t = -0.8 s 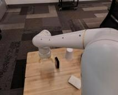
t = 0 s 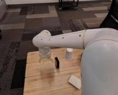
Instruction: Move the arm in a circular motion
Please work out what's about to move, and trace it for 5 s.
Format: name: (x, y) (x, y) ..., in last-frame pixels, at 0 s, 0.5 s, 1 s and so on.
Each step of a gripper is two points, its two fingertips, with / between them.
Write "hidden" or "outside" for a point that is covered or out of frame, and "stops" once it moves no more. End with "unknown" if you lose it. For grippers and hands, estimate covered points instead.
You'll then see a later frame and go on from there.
white robot gripper with yellow fingers: (40, 63)/(53, 62) (40, 63)/(53, 62) (40, 63)/(53, 62) (40, 63)/(53, 62) (40, 63)/(53, 62) (40, 63)/(53, 62) (40, 63)/(53, 62) (38, 62)/(52, 61) (40, 58)/(53, 57) (51, 50)/(63, 49) (64, 47)/(77, 47)

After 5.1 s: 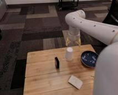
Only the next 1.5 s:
white robot gripper with yellow fingers: (67, 46)/(80, 46) (59, 52)/(74, 51) (43, 57)/(58, 54) (27, 63)/(41, 56)

